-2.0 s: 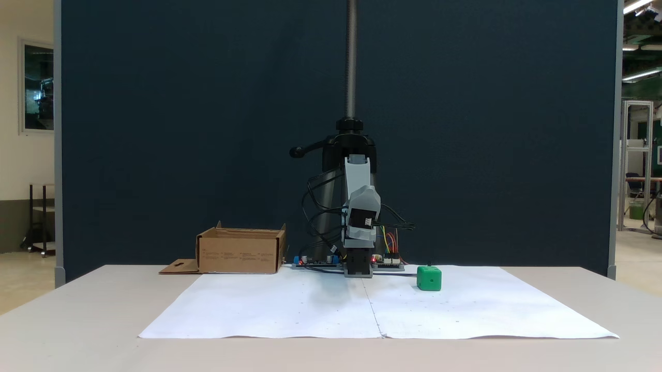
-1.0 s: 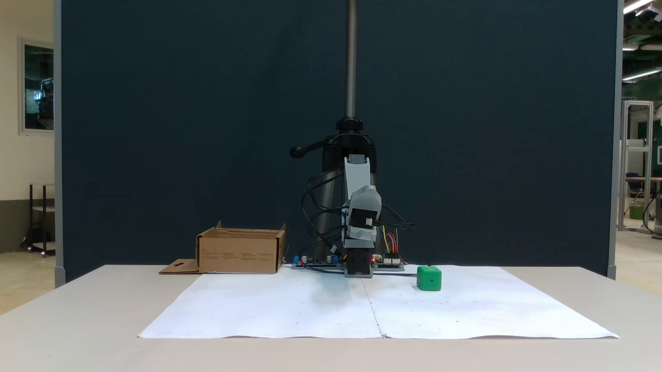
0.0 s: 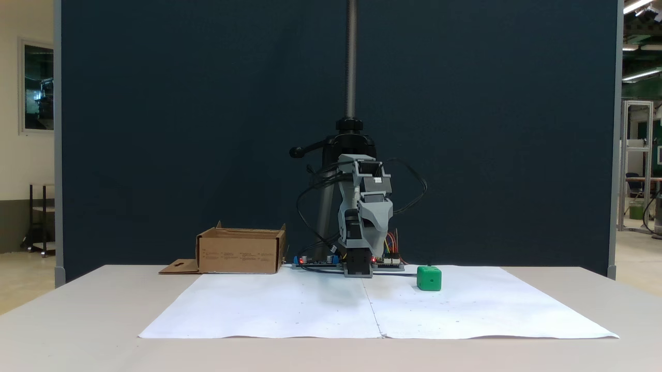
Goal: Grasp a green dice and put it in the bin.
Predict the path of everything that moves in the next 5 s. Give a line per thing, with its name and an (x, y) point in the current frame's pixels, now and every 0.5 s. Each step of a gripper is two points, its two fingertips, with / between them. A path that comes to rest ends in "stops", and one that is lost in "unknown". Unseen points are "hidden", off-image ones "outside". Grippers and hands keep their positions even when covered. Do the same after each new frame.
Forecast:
gripper: (389, 232)/(385, 250) (392, 240)/(388, 245) (421, 244)/(413, 245) (440, 244)/(423, 245) (429, 245)/(420, 245) (434, 240)/(426, 241) (422, 254)/(415, 256) (420, 261)/(414, 262) (411, 263)/(404, 260) (404, 261)/(398, 257) (411, 269)/(406, 264)

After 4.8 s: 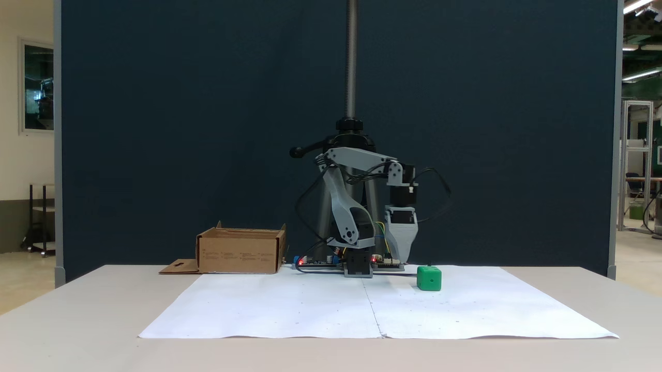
green dice: (429, 278) (429, 278) (429, 278) (429, 278) (429, 278) (429, 278) (429, 278) (429, 278) (429, 278) (425, 276) (401, 263)
gripper: (404, 265)/(398, 260) (416, 276)/(410, 270) (429, 281)/(421, 276) (433, 284)/(426, 279) (431, 286)/(425, 280) (429, 289)/(424, 283) (431, 289)/(426, 283) (432, 292)/(427, 287) (430, 291)/(427, 288) (429, 292)/(427, 288) (406, 279)/(412, 278)

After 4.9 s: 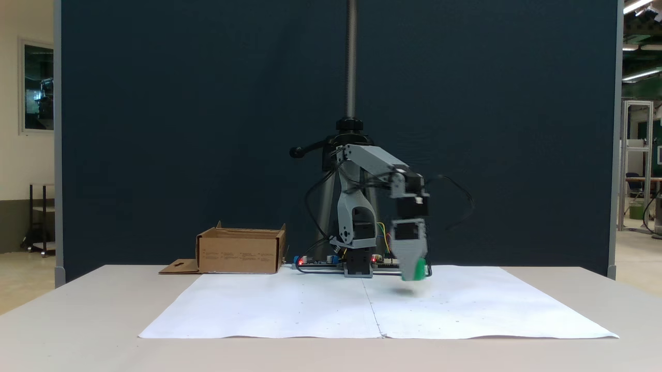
green dice: (414, 269) (350, 240) (286, 212) (244, 203) (242, 222) (243, 237) hidden hidden hidden hidden hidden
gripper: (416, 283)/(419, 281) (353, 262)/(363, 265) (284, 215)/(296, 225) (223, 204)/(235, 215) (227, 222)/(239, 230) (221, 230)/(244, 241) (218, 211)/(240, 225) (233, 178)/(253, 202) (334, 178)/(341, 205) (365, 210)/(367, 238) (364, 238)/(366, 266)

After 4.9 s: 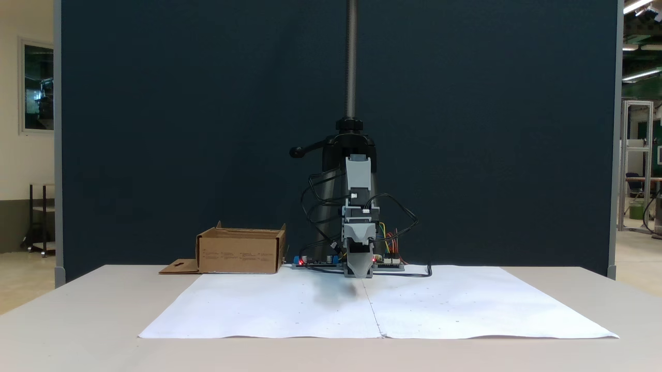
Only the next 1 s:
gripper: (364, 240)/(366, 267) (363, 230)/(366, 261) (363, 199)/(366, 233)

